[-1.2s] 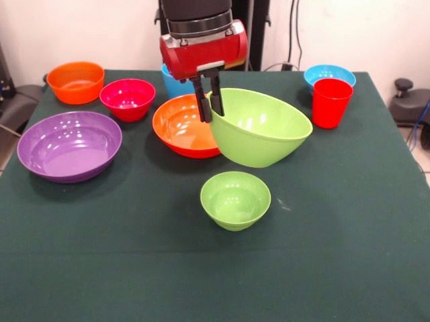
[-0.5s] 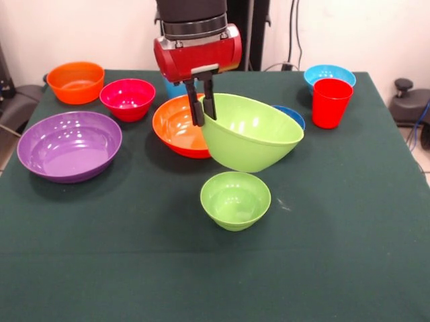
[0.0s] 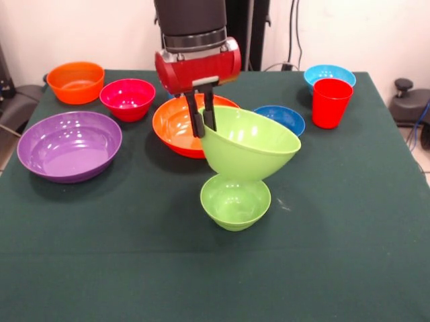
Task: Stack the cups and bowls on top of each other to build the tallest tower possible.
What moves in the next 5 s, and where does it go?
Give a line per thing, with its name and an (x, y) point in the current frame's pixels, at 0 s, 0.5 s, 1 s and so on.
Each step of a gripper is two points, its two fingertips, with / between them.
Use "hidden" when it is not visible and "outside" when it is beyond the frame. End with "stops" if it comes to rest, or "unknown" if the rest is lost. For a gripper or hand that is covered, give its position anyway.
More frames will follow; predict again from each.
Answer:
large light green bowl: (247, 143) (260, 157) (267, 160) (259, 163) (255, 167) (254, 167) (254, 166) (255, 165) (258, 165) stops
small green ribbed bowl: (235, 201) (235, 201) (235, 201) (235, 201) (235, 200) (239, 197) (243, 193) (245, 192) stops
gripper: (209, 136)/(209, 136) (226, 150)/(226, 150) (232, 154)/(232, 154) (221, 158)/(221, 158) (218, 162)/(218, 162) (219, 164)/(219, 164) (220, 166)/(220, 166) (222, 167)/(222, 167) (229, 167)/(229, 167) stops

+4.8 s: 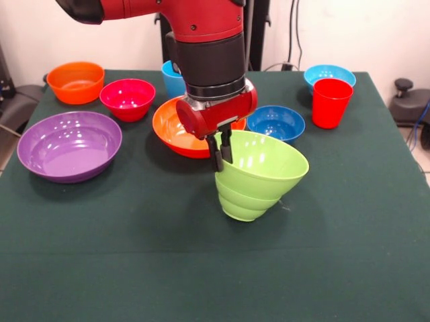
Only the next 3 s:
large light green bowl: (259, 164) (259, 164) (257, 164) (256, 168) (252, 173) (247, 179) (245, 180)
small green ribbed bowl: (247, 191) (247, 191) (247, 192) (245, 194) (242, 197) (238, 200) (237, 201)
gripper: (226, 168)/(226, 168) (225, 168)/(225, 168) (223, 168)/(223, 168) (218, 178)/(218, 178) (213, 183)/(213, 183) (206, 187)/(206, 187) (203, 190)/(203, 190)

